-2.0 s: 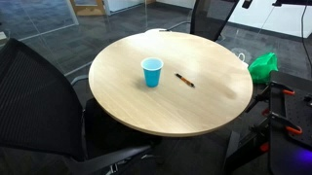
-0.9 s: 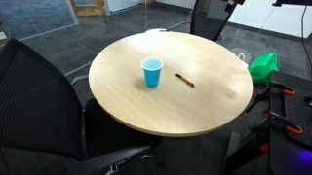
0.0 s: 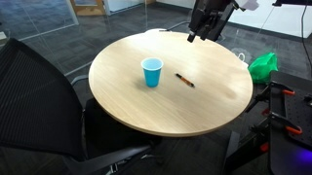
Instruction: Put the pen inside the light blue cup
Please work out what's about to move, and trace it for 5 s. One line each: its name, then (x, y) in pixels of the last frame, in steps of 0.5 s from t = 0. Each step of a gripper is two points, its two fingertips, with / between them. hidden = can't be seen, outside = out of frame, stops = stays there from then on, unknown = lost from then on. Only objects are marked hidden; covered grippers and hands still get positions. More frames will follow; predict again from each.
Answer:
orange and black pen: (185, 80) (185, 80) (185, 80) (185, 80) (185, 80) (185, 80) (185, 80) (185, 80) (185, 80) (185, 79) (184, 72)
gripper: (202, 39)/(190, 41) (200, 41)/(189, 43) (201, 52)/(190, 55) (195, 61)/(184, 65) (190, 65)/(179, 69) (189, 68)/(179, 73) (188, 72)/(179, 77) (184, 75)/(180, 78) (183, 76)/(179, 78) (182, 76)/(180, 77) (180, 69)/(178, 70)

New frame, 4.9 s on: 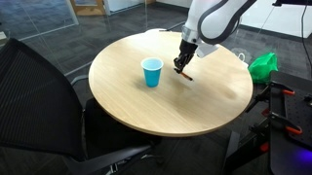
orange and black pen: (183, 74) (188, 59) (195, 51) (202, 44) (207, 39) (205, 39) (200, 39) (193, 39) (188, 38) (180, 38) (169, 39)
gripper: (180, 71)/(179, 72) (184, 56)/(182, 56) (196, 42)/(194, 43) (199, 37)/(198, 38) (202, 38)/(201, 39) (201, 39)/(200, 39) (195, 38)/(195, 38) (185, 37)/(187, 38) (180, 37)/(182, 37) (176, 36)/(178, 36) (165, 37)/(167, 38)

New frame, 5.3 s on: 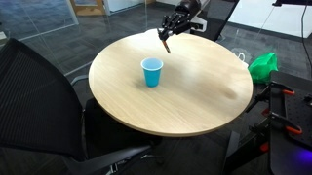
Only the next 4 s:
orange and black pen: (163, 41) (158, 44) (153, 48) (150, 54) (150, 59) hidden hidden hidden hidden
gripper: (161, 39)/(163, 40) (156, 43)/(158, 44) (151, 47)/(153, 48) (148, 53)/(151, 54) (148, 58)/(151, 59) (148, 60)/(151, 61) (144, 57)/(156, 62) (142, 54)/(157, 61) (138, 44)/(155, 52)

